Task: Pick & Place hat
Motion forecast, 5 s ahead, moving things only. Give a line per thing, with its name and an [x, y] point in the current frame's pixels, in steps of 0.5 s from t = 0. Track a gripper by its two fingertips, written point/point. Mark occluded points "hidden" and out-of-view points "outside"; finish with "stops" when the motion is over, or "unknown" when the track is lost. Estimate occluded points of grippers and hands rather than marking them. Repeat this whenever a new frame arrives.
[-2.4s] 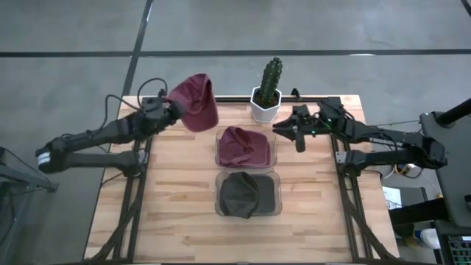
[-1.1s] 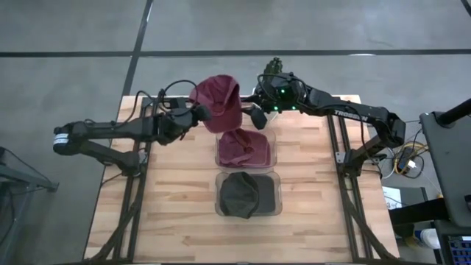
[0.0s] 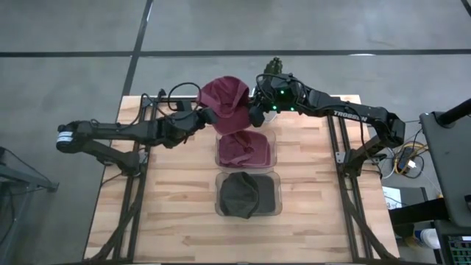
maroon baseball cap: [226, 104] [232, 111] [240, 125] [244, 139] [244, 142] [244, 145] stops
robot's left gripper: [212, 106]/[212, 106] [213, 114]/[215, 114] [190, 118]/[192, 120] [187, 121]/[189, 122] [186, 125]/[188, 127] stops
robot's right gripper: [242, 102]/[243, 102] [248, 104]/[248, 104] [257, 116]/[257, 116] [252, 130]/[252, 129] [248, 135]/[248, 135] [249, 132]/[249, 132] [248, 136]/[248, 135] [250, 137]/[250, 132] [247, 131]/[246, 125] [239, 131]/[239, 131] [239, 134]/[239, 133]

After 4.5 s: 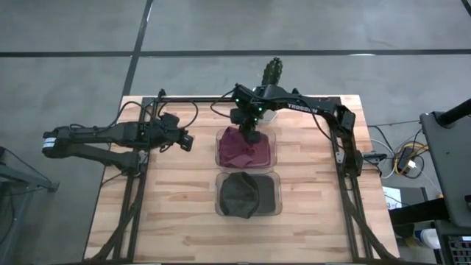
robot's right gripper: [239, 131]/[239, 131] [239, 134]/[239, 133] [242, 123]/[242, 123] [243, 133]/[243, 133] [240, 132]/[240, 131] [247, 136]/[246, 128] [247, 147]/[245, 138] [241, 161]/[239, 152] [235, 165]/[233, 156] [232, 162]/[231, 153] [232, 159]/[231, 156]

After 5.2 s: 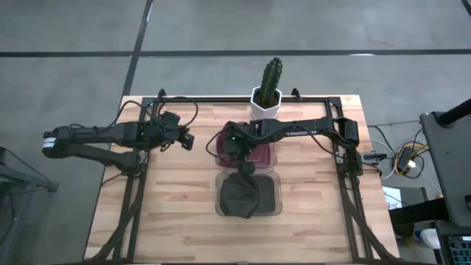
robot's left gripper: [186, 126]/[188, 127] [186, 126]/[188, 127] [186, 126]/[189, 127] [186, 125]/[189, 127] [186, 125]/[188, 126] [186, 125]/[188, 126] [186, 124]/[188, 126] [186, 124]/[188, 126] [188, 124]/[190, 126] [186, 138]/[187, 140] [187, 145]/[187, 148]
robot's right gripper: [232, 158]/[232, 158] [240, 161]/[240, 161] [241, 163]/[241, 163] [247, 166]/[246, 161] [235, 143]/[234, 138] [231, 146]/[231, 144] [232, 148]/[232, 147] [244, 143]/[244, 141] [268, 135]/[268, 134] [289, 147]/[289, 146] [293, 159]/[293, 158]

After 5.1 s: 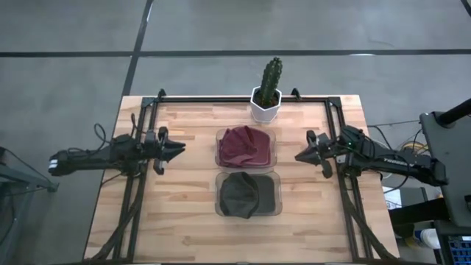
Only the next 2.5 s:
robot's right gripper: [295, 159]/[294, 158] [303, 162]/[302, 161] [299, 163]/[298, 162] [294, 150]/[294, 148] [296, 146]/[296, 145] [296, 147]/[296, 146]

